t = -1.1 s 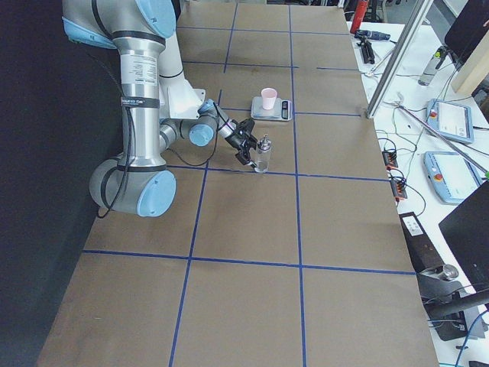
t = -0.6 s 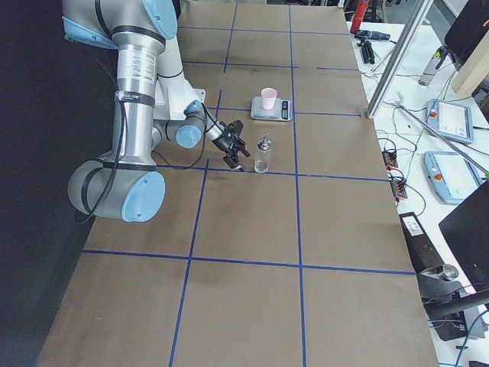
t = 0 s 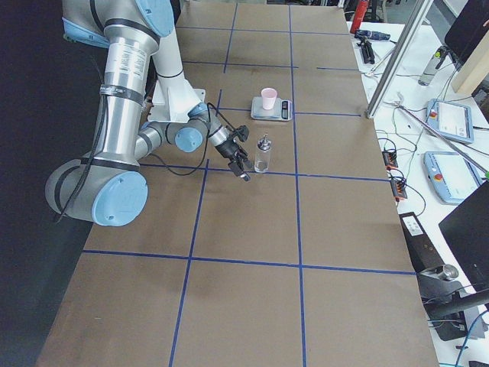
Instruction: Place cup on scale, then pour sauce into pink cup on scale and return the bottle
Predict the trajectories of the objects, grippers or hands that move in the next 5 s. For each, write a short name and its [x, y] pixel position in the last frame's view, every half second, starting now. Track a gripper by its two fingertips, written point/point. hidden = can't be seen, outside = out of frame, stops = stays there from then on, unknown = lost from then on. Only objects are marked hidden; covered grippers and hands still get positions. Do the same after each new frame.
black robot gripper: [248, 180]/[251, 167] [262, 207]/[265, 197] [274, 234]/[276, 227] [260, 247]/[262, 241] [246, 261]/[247, 256] [241, 266]/[242, 261] stops

